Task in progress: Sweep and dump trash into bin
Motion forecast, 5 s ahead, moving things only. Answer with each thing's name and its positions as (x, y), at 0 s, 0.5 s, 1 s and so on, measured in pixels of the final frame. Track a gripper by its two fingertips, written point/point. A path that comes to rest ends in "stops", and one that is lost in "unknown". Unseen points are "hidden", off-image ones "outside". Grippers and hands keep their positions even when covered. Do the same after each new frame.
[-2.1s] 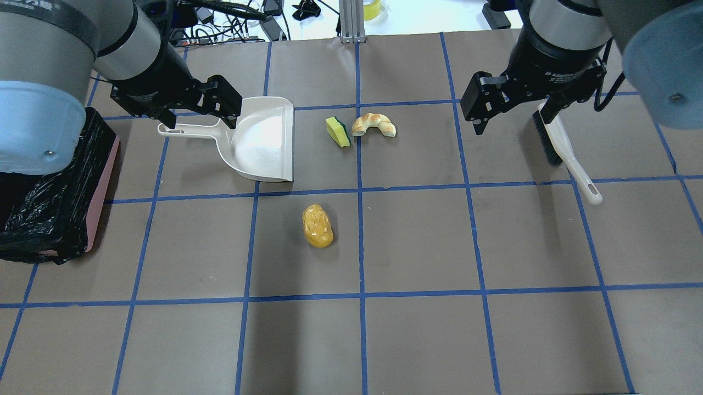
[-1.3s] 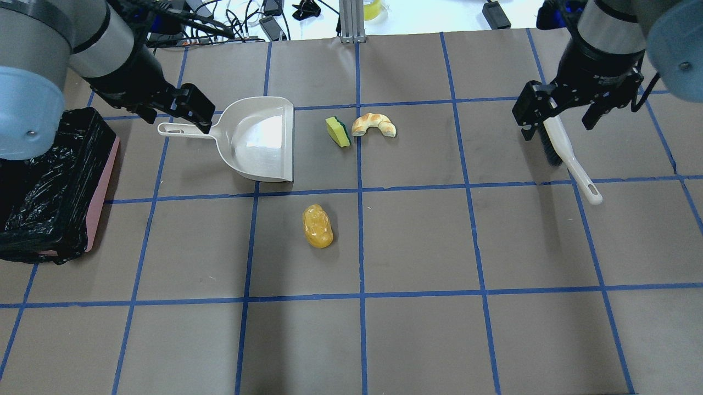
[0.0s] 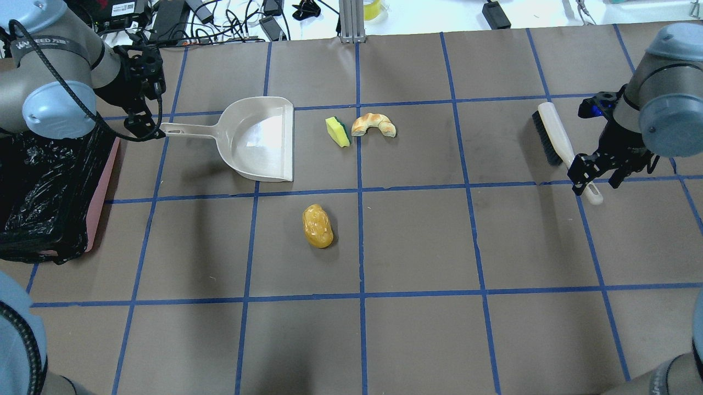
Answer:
white dustpan: (242, 138) (242, 138) (242, 138) (242, 137) (244, 132) (250, 132) (256, 133) stops
white brush with black bristles: (564, 148) (564, 148) (547, 145) (519, 143) (454, 147) (401, 144) (347, 141) (308, 145) (330, 133) (353, 128) (342, 136)
yellow-green sponge: (337, 132) (337, 132) (337, 132) (337, 132) (336, 132) (321, 131) (306, 130) hidden (304, 132) (305, 131) (295, 132)
croissant: (373, 125) (373, 125) (373, 125) (373, 125) (373, 125) hidden hidden hidden hidden (335, 126) (334, 127)
robot's left gripper: (156, 99)/(162, 135) (176, 100)/(179, 134) (186, 112)/(188, 145) (190, 121)/(191, 147) (192, 130)/(193, 141) (201, 129)/(201, 141) (205, 130)/(206, 141) stops
robot's right gripper: (576, 192)/(612, 186) (580, 197)/(597, 194) (580, 192)/(592, 191) (534, 193)/(547, 191) (458, 197)/(470, 194) (406, 192)/(418, 188) (359, 193)/(371, 190) (318, 197)/(330, 194) (349, 183)/(360, 179) (376, 175)/(387, 172) (361, 186)/(373, 183)

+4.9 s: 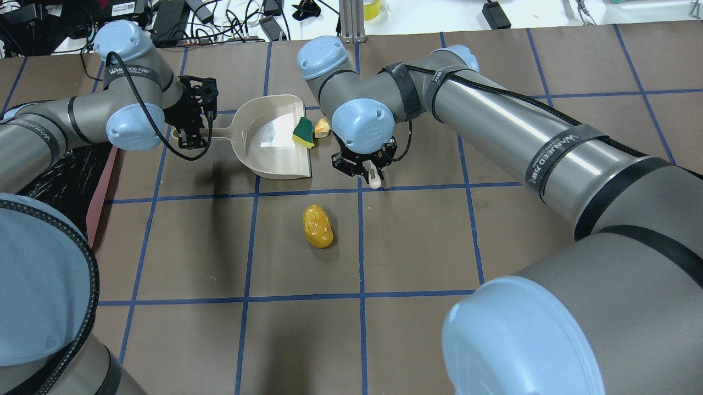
white dustpan: (258, 136) (259, 137) (258, 137) (253, 141) (237, 164) (226, 195) (225, 205) (225, 208) (224, 206) (221, 203) (216, 197)
white brush with black bristles: (351, 132) (309, 151) (289, 152) (311, 132) (353, 150) (368, 210) (349, 257) (322, 258) (281, 231) (253, 215) (271, 205)
yellow-green sponge: (303, 133) (266, 128) (256, 130) (253, 131) (238, 154) (227, 182) (227, 192) (226, 195) (226, 194) hidden (215, 184)
croissant: (334, 127) hidden hidden (263, 144) (249, 166) (238, 196) (238, 205) (237, 208) (236, 207) hidden (221, 198)
robot's left gripper: (205, 134)/(205, 146) (205, 135)/(206, 146) (205, 134)/(206, 145) (201, 132)/(201, 143) (180, 155)/(178, 167) (170, 186)/(167, 198) (169, 195)/(166, 208) (170, 195)/(167, 208) (169, 194)/(167, 207) (166, 190)/(164, 203) (162, 181)/(160, 194)
robot's right gripper: (370, 181)/(381, 178) (321, 205)/(332, 203) (290, 207)/(302, 205) (324, 188)/(337, 185) (367, 205)/(380, 203) (380, 276)/(394, 277) (342, 335)/(356, 337) (306, 320)/(319, 322) (251, 283)/(264, 286) (238, 273)/(251, 276) (278, 265)/(291, 267)

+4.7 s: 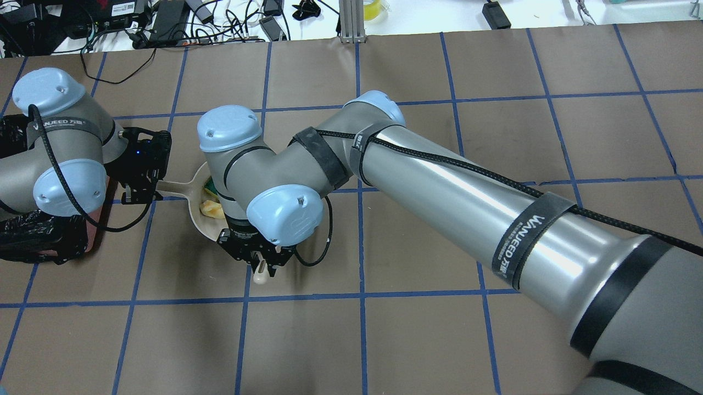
white dustpan: (218, 201) (215, 193) (214, 190) (213, 188) (211, 185) (202, 177) (183, 167) (103, 150) (16, 142) (5, 169) hidden
white brush with black bristles: (259, 213) (283, 197) (375, 163) (475, 125) (541, 127) (560, 134) (568, 140) (571, 144) stops
yellow-green sponge: (216, 188) (213, 180) (212, 177) (210, 176) (206, 173) (197, 166) (180, 157) (100, 144) (9, 136) hidden hidden
croissant: (222, 202) (221, 194) (220, 192) (219, 190) (216, 187) (207, 180) (190, 171) (112, 157) (22, 149) hidden hidden
yellow potato: hidden (246, 205) (246, 203) (246, 201) (244, 196) (236, 187) (220, 176) (145, 158) (42, 146) hidden hidden
robot's left gripper: (163, 186)/(160, 198) (160, 180)/(159, 193) (158, 180)/(157, 193) (159, 180)/(159, 193) (157, 178)/(157, 191) (152, 176)/(154, 188) (129, 168)/(130, 180) (34, 162)/(38, 174) outside outside outside
robot's right gripper: (259, 271)/(272, 273) (292, 258)/(305, 259) (367, 212)/(381, 211) (475, 173)/(489, 173) (556, 175)/(569, 175) (581, 178)/(594, 177) (585, 187)/(597, 186) (586, 191)/(598, 190) (577, 190)/(608, 187) (578, 177)/(622, 173) (610, 149)/(664, 143)

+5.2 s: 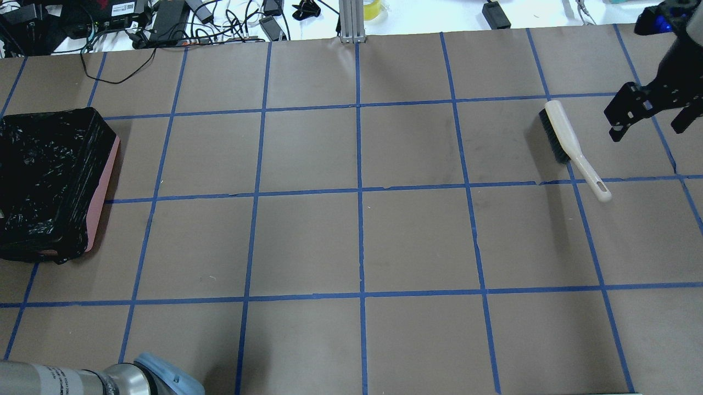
white dustpan: hidden hidden hidden hidden hidden hidden (117, 103) (170, 114) (224, 125) (244, 134) (245, 139)
robot's left gripper: outside outside outside outside outside outside (77, 71)/(74, 86) (164, 90)/(163, 102) (194, 105)/(192, 117) (198, 112)/(196, 124) (196, 104)/(193, 127)
robot's right gripper: (614, 139)/(671, 132) (557, 125)/(621, 118) (502, 121)/(567, 116) (489, 122)/(553, 118) stops

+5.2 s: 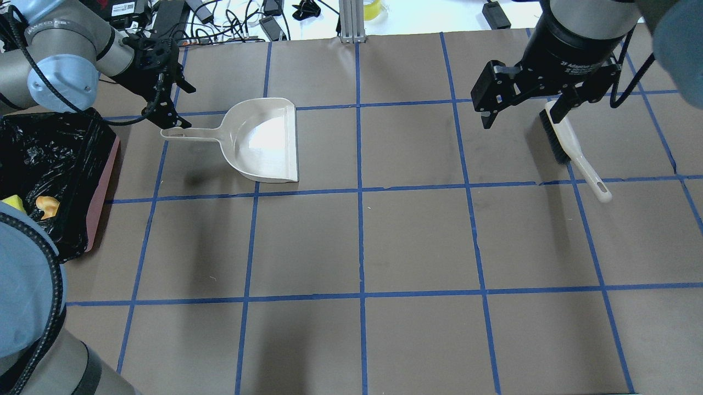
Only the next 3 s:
robot's left gripper: (194, 94)/(190, 126) (208, 77)/(215, 110) (189, 77)/(213, 107) (176, 89)/(222, 104) (165, 99)/(220, 99) (160, 112)/(218, 109) (157, 114)/(215, 110)

